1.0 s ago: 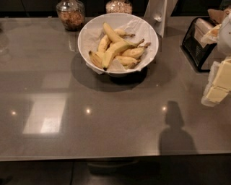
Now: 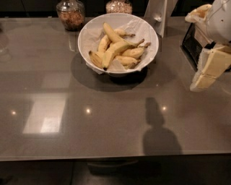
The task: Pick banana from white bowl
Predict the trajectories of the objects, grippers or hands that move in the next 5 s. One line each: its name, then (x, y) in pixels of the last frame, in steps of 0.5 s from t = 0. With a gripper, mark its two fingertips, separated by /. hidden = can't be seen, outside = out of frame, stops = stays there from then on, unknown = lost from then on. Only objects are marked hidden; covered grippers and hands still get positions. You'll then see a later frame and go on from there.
robot gripper: (193, 89)/(186, 19) (181, 80)/(163, 5) (181, 78)/(161, 3) (173, 73)/(153, 1) (153, 62)/(132, 0) (143, 58)/(112, 0) (143, 55)/(105, 0) (137, 47)/(89, 7) (126, 41)/(93, 24) (122, 42)/(100, 32) (125, 47)/(103, 38)

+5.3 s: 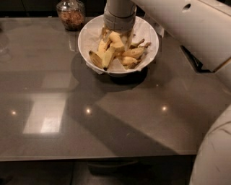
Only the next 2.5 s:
robot gripper: (126, 50)/(105, 42) (125, 57)/(106, 47) (122, 57)/(106, 49) (120, 54)/(107, 48) (122, 51)/(109, 45) (124, 48)/(111, 42)

